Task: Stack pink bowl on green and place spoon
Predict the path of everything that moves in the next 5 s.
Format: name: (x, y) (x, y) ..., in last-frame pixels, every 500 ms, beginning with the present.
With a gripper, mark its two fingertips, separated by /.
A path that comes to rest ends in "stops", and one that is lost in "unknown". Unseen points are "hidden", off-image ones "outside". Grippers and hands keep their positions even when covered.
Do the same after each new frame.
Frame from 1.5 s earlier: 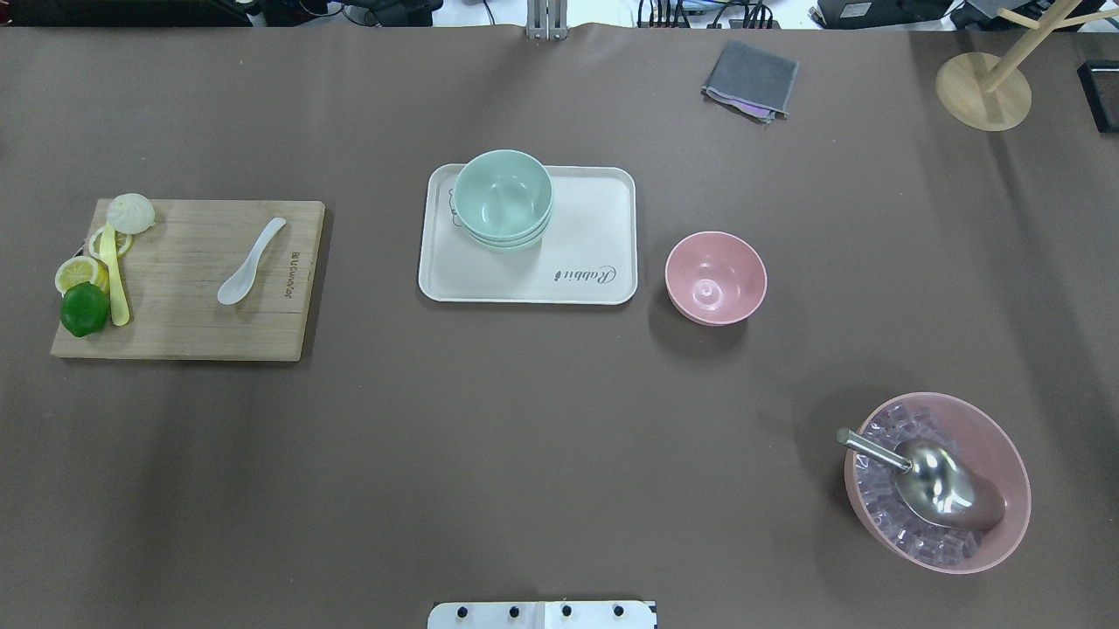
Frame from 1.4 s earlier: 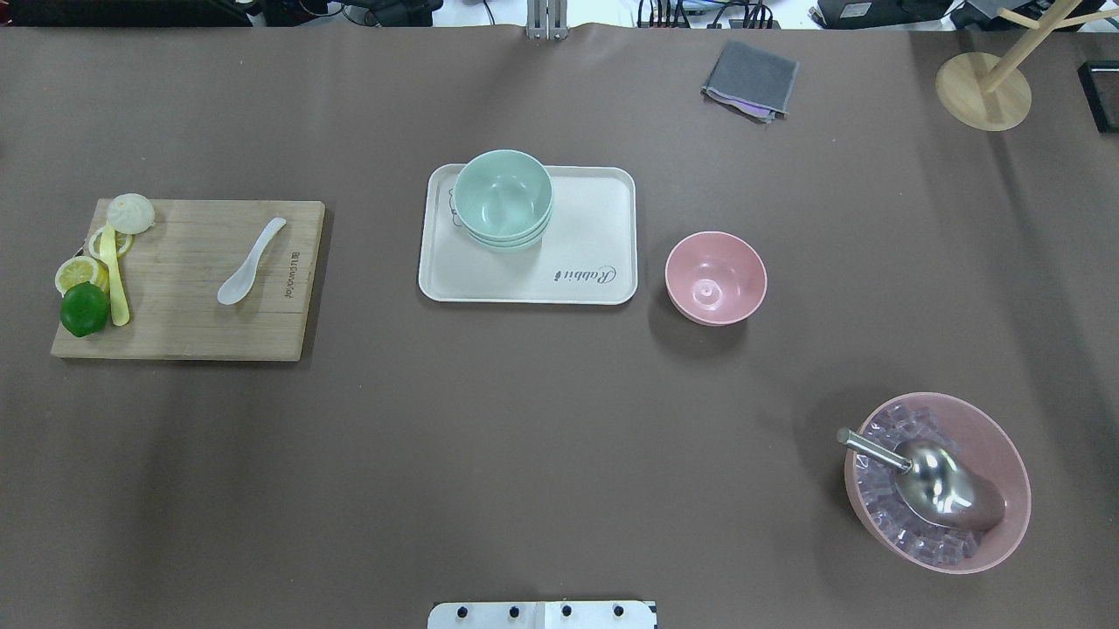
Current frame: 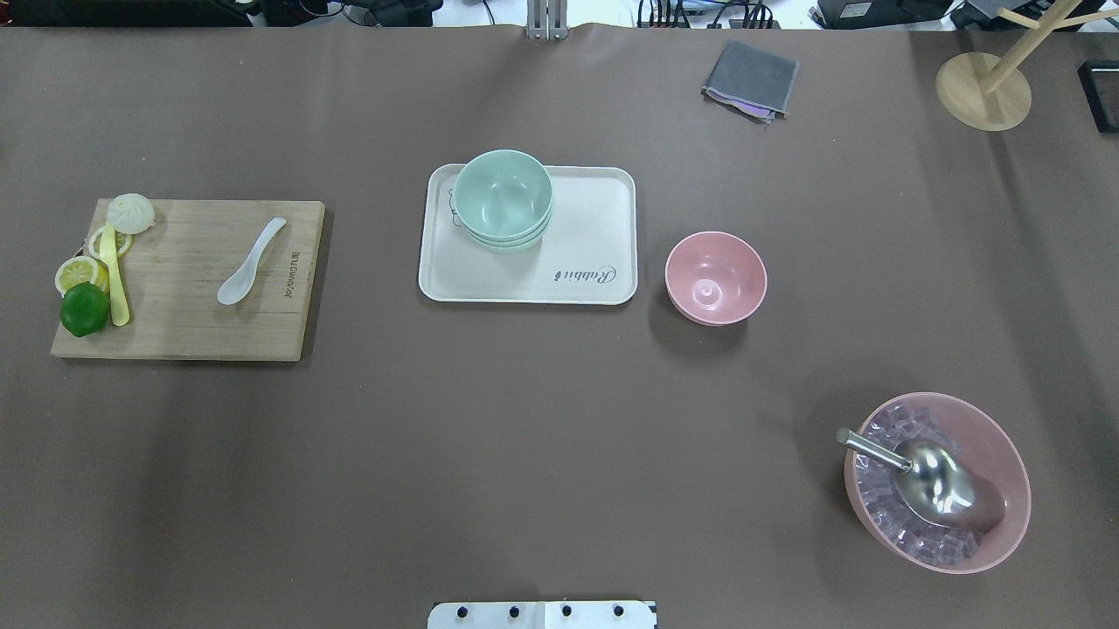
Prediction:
small pink bowl: (715, 278) (715, 278) (715, 278) (715, 278) (715, 278) (715, 278) (725, 281) (734, 275) (728, 252) (710, 233) (693, 220)
robot's left gripper: outside outside outside outside (69, 148)/(129, 159) (143, 158)/(200, 167) (170, 161)/(226, 172) (171, 162)/(227, 173) (213, 182)/(267, 196) (237, 212)/(290, 232) (229, 220)/(282, 241)
robot's right gripper: outside outside (1071, 203)/outside (891, 192)/(947, 187) (765, 238)/(821, 232) (731, 296)/(784, 286) (746, 297)/(774, 291) (766, 275)/(769, 275) (758, 255)/(760, 255) (741, 239)/(744, 239) (726, 229)/(729, 229)

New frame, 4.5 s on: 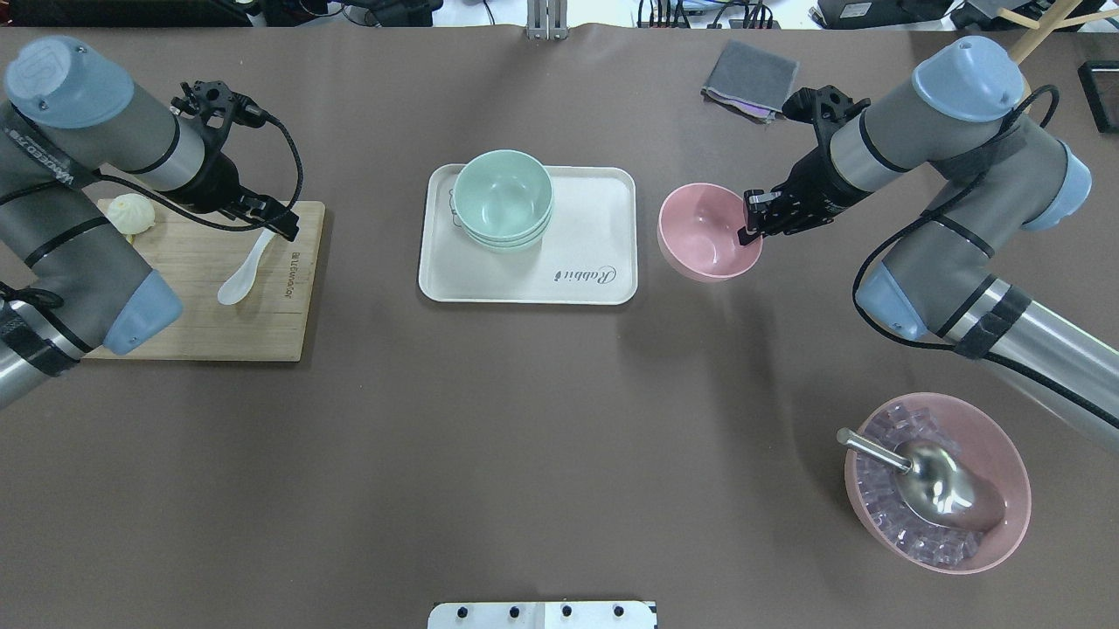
small pink bowl: (710, 232) (692, 220) (666, 198) (652, 185) (646, 180) (630, 173) (557, 154) (518, 135) (507, 146) (502, 161) (500, 170)
white soup spoon: (248, 266) (248, 266) (248, 266) (248, 266) (242, 256) (227, 221) (222, 193) stops
robot's left gripper: (237, 212)/(290, 232) (229, 220)/(282, 241) (240, 229)/(287, 249) (258, 241)/(293, 257) (263, 234)/(267, 235) (245, 197)/(248, 198) (238, 168)/(242, 169) stops
robot's right gripper: (741, 239)/(744, 239) (726, 229)/(728, 229) (700, 207)/(702, 207) (687, 195)/(689, 195) (680, 191)/(683, 191) (672, 185)/(674, 186) (600, 169)/(602, 170) (552, 157)/(555, 158) (544, 170)/(547, 171) (542, 183)/(545, 184) (545, 192)/(547, 193)

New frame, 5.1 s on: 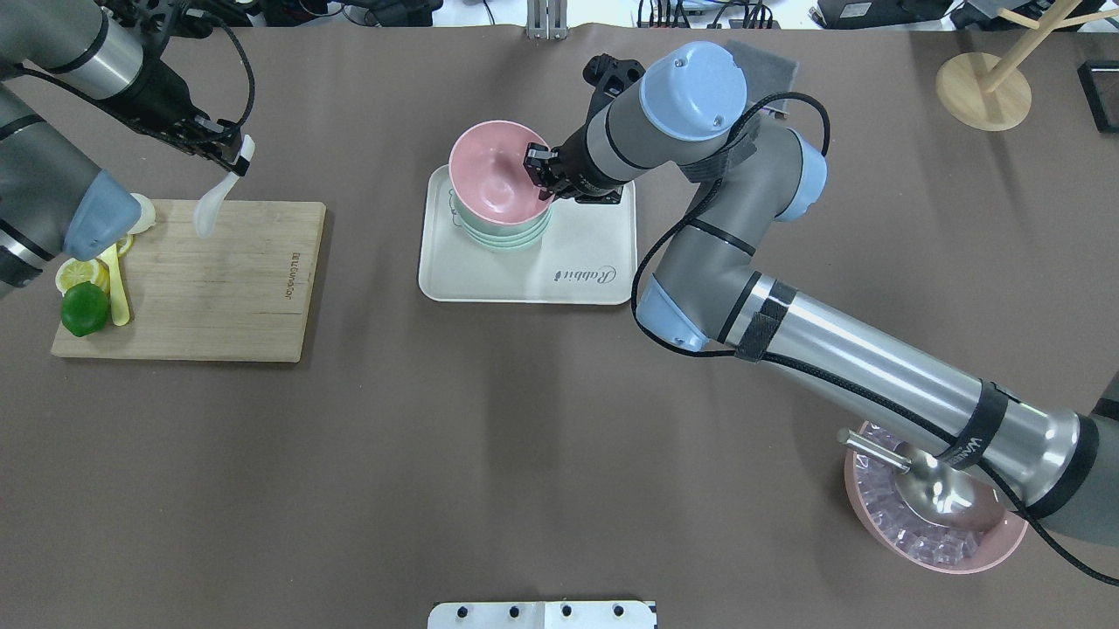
white soup spoon: (222, 190) (221, 191) (221, 192) (220, 192) (221, 192) (229, 187) (315, 139) (425, 129) (477, 142) (488, 160) (499, 178)
robot's left gripper: (238, 168)/(242, 168) (238, 168)/(241, 169) (237, 168)/(241, 169) (236, 169)/(240, 170) (236, 169)/(240, 170) (242, 164)/(246, 165) (315, 112)/(319, 112) (439, 91)/(443, 90) (499, 115)/(503, 115) (493, 122)/(506, 121) (461, 109)/(519, 96)
robot's right gripper: (545, 194)/(548, 195) (544, 204)/(547, 205) (543, 203)/(546, 204) (543, 194)/(548, 196) (535, 182)/(553, 190) (535, 166)/(559, 177) (568, 106)/(628, 139) (676, 101)/(735, 129) (693, 106)/(752, 132) (693, 106)/(752, 131) (707, 95)/(765, 121)

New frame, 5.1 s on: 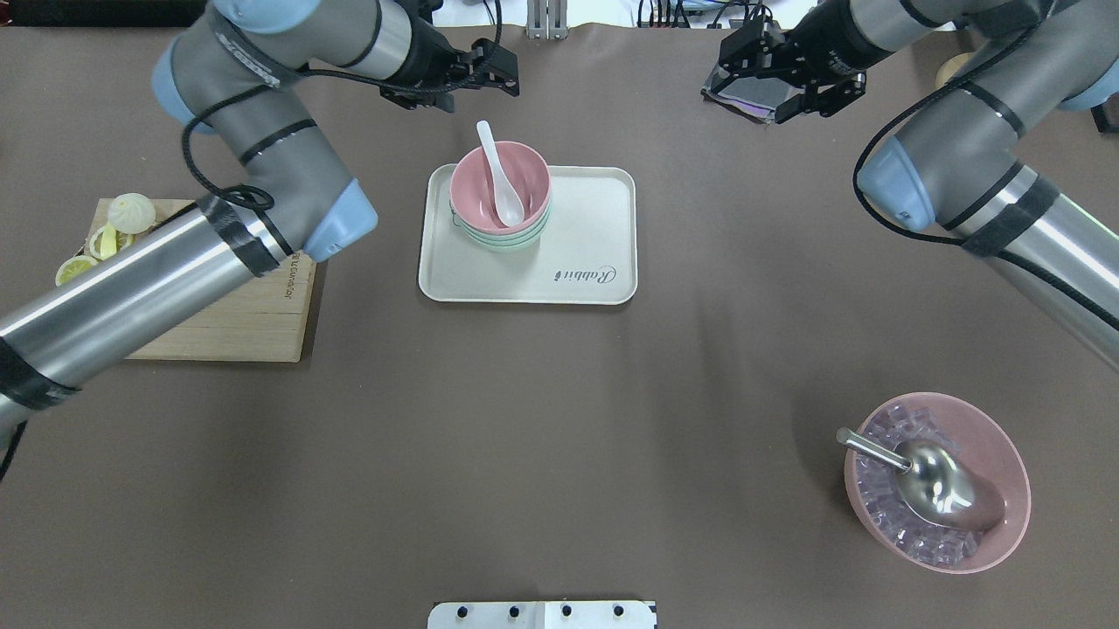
robot's left gripper: (448, 101)/(507, 88) (228, 11)/(287, 12) (43, 7)/(106, 22) outside/(21, 82) outside outside outside outside stops
robot's right gripper: (717, 89)/(775, 116) (878, 89)/(937, 100) (1036, 135)/(1099, 132) (1104, 182)/outside outside outside outside outside outside stops

